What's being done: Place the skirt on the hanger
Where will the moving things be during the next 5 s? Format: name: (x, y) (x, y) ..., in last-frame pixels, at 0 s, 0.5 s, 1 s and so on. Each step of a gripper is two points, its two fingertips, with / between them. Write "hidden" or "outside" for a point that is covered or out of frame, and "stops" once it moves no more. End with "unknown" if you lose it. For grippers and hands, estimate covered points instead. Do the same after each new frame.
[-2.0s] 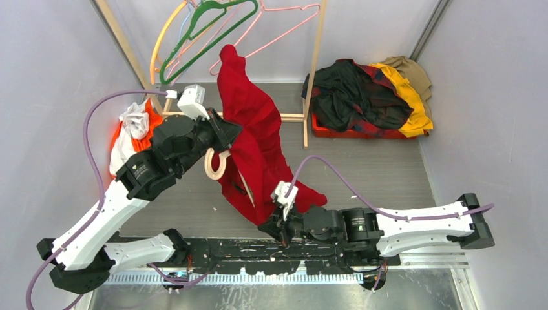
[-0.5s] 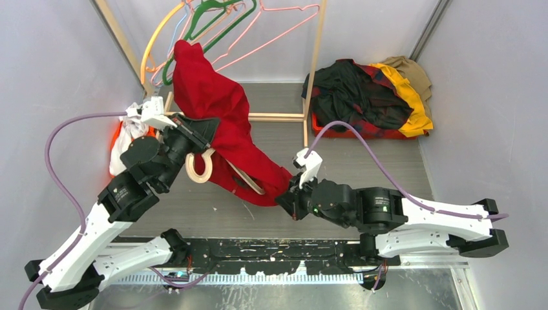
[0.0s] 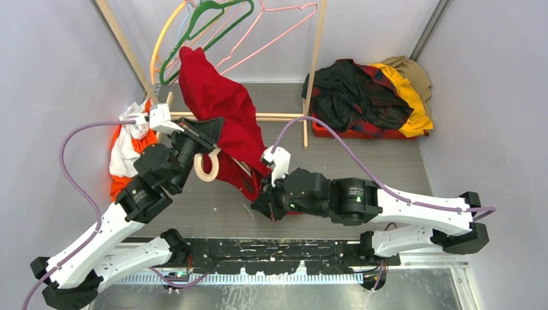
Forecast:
red skirt: (228, 128) (228, 127) (224, 137) (230, 167) (233, 184) (241, 193) (242, 202) (245, 198) (249, 186) (251, 166) (251, 162)
wooden hanger: (218, 140) (212, 135) (212, 139) (212, 158) (210, 168) (221, 179) (230, 184) (238, 177) (241, 169) (233, 163) (232, 161)
robot's left gripper: (218, 116)/(219, 116) (209, 110)/(210, 110) (199, 118)/(201, 117) (200, 139)/(202, 138) (205, 148)/(206, 147) (224, 161)/(226, 160) (227, 169)/(229, 168) (236, 171)/(237, 170) (228, 142)/(230, 141) (230, 145)/(231, 144) (232, 140)/(233, 139)
robot's right gripper: (252, 206)/(252, 206) (255, 195)/(255, 195) (269, 171)/(269, 171) (252, 204)/(252, 204) (224, 224)/(224, 224) (231, 235)/(231, 235) (239, 227)/(239, 227) (256, 217)/(256, 216) (285, 176)/(286, 176) (278, 193)/(284, 190) (263, 231)/(269, 222)

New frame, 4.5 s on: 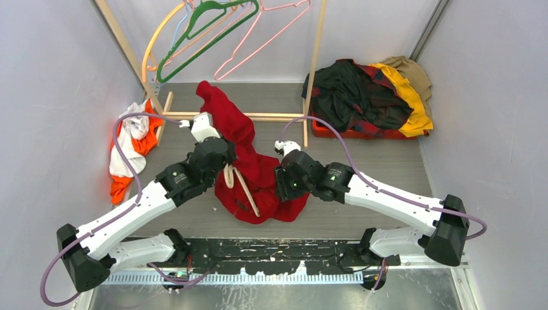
red skirt: (251, 164) (251, 162) (252, 159) (252, 158) (250, 158) (247, 156) (244, 153) (251, 164) (253, 160) (254, 169) (260, 176)
wooden hanger: (232, 163) (232, 161) (231, 159) (231, 159) (231, 159) (230, 157) (230, 153) (226, 143) (224, 140) (222, 145) (221, 150)
robot's left gripper: (230, 143)/(231, 143) (231, 140)/(233, 140) (229, 141)/(231, 140) (229, 141)/(231, 141) (229, 141)/(231, 141) (227, 134)/(229, 133) (227, 127)/(229, 126) (225, 118)/(227, 117) (220, 111)/(222, 111) (218, 119)/(220, 118) (218, 126)/(220, 126)
robot's right gripper: (277, 194)/(285, 191) (262, 231)/(267, 222) (258, 232)/(262, 222) (255, 229)/(258, 218) (256, 212)/(257, 211) (255, 215)/(255, 215) (253, 225)/(253, 225) (253, 193)/(253, 193) (242, 175)/(242, 174) (245, 166)/(245, 166) (241, 143)/(241, 143)

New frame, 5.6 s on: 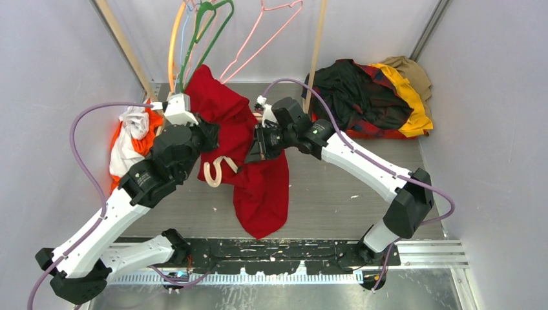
red skirt: (241, 152) (248, 161) (261, 175) (273, 184) (280, 185) (283, 195) (287, 209) (286, 208) (286, 208) (282, 206) (278, 199)
wooden hanger: (223, 150) (229, 160) (240, 172) (251, 182) (261, 189) (262, 200) (257, 216) (256, 215) (256, 215) (252, 206) (246, 187)
robot's left gripper: (216, 126)/(218, 126) (224, 142)/(227, 141) (236, 160)/(238, 160) (242, 176)/(244, 176) (246, 182)/(249, 181) (250, 194)/(253, 194) (250, 204)/(253, 204) (250, 203)/(253, 203) (250, 203)/(253, 202) (250, 202)/(252, 201) (243, 159)/(246, 159)
robot's right gripper: (246, 160)/(246, 160) (252, 170)/(252, 170) (264, 181)/(264, 181) (276, 176)/(276, 176) (286, 178)/(286, 178) (279, 164)/(293, 163) (260, 181)/(272, 172) (267, 241)/(278, 219) (265, 248)/(275, 226) (275, 247)/(275, 247) (257, 217)/(257, 217)

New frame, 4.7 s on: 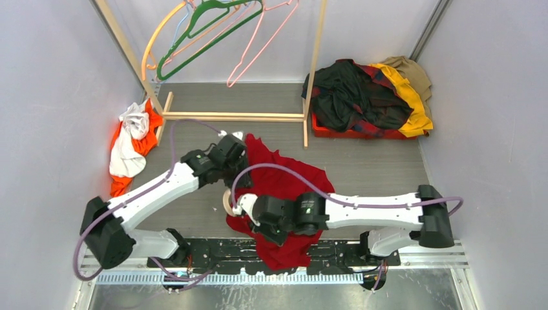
red skirt: (279, 204) (276, 194) (269, 184) (263, 174) stops
wooden hanger: (249, 198) (244, 177) (243, 167) (242, 178) (250, 189) stops
robot's left gripper: (249, 185)/(251, 185) (240, 155)/(243, 154) (234, 156)/(237, 156) (234, 178)/(236, 177) (233, 201)/(235, 201) (234, 204)/(236, 204) (235, 203)/(236, 203) (234, 202)/(236, 202) stops
robot's right gripper: (268, 237)/(268, 237) (257, 203)/(257, 203) (261, 192)/(261, 192) (265, 184)/(265, 184) (266, 175)/(278, 174) (270, 187)/(283, 176) (276, 218)/(285, 208) (283, 201)/(305, 189) (274, 187)/(296, 178) (287, 192)/(309, 187) (284, 186)/(298, 183)

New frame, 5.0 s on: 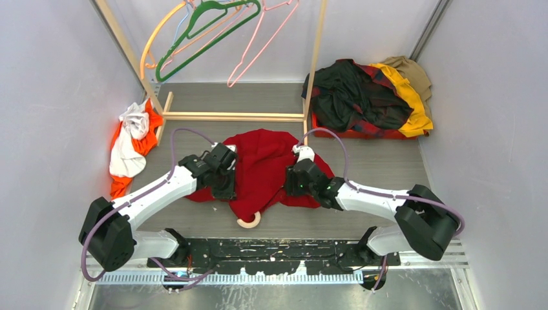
red skirt: (261, 173) (256, 173) (242, 178) (255, 178) (273, 184) (281, 188) (288, 192) (295, 197) stops
wooden hanger: (253, 190) (247, 188) (237, 193) (233, 199) (236, 197) (241, 197) (246, 198) (251, 198) (254, 194) (257, 190) (263, 181)
robot's left gripper: (233, 199)/(234, 199) (232, 195)/(234, 195) (223, 202)/(225, 202) (222, 199)/(224, 199) (229, 193)/(230, 193) (249, 184)/(251, 184) (250, 186)/(251, 186) (248, 186)/(249, 186) (245, 188)/(246, 188) (238, 170)/(243, 169) (224, 151)/(230, 149)
robot's right gripper: (286, 185)/(296, 183) (278, 159)/(279, 159) (263, 174)/(264, 173) (265, 205)/(267, 204) (264, 220)/(265, 218) (257, 226)/(267, 216) (244, 209)/(253, 202) (251, 212)/(266, 204) (251, 211)/(255, 209) (257, 201)/(261, 200) (261, 192)/(264, 192)

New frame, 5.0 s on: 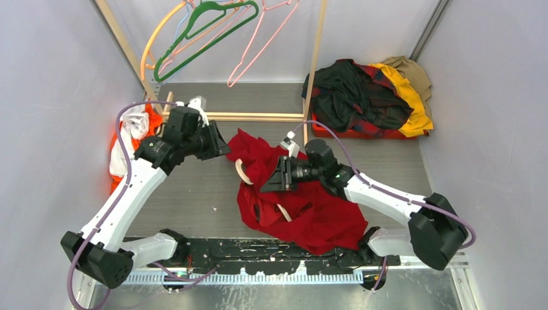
red skirt: (298, 195) (294, 171) (298, 139) (293, 160) (292, 154) (290, 149) (288, 147) (287, 146) (287, 146) (288, 147) (282, 146)
wooden hanger: (264, 181) (283, 149) (294, 122) (285, 152) (282, 145) (278, 140) (276, 137) (276, 137) (277, 137) (278, 138) (276, 132)
robot's left gripper: (224, 151)/(229, 150) (221, 153)/(226, 152) (228, 157)/(233, 155) (252, 168)/(258, 167) (248, 181)/(255, 180) (247, 188)/(253, 187) (249, 184)/(255, 185) (250, 176)/(256, 179) (257, 174)/(258, 174) (253, 173)/(253, 173) (248, 171)/(249, 171)
robot's right gripper: (261, 190)/(264, 191) (277, 149)/(277, 151) (288, 119)/(289, 121) (278, 153)/(281, 154) (278, 142)/(282, 143) (274, 135)/(277, 137) (271, 132)/(274, 134) (269, 132)/(272, 134) (268, 135)/(271, 137) (272, 138)/(275, 139) (273, 129)/(277, 130)

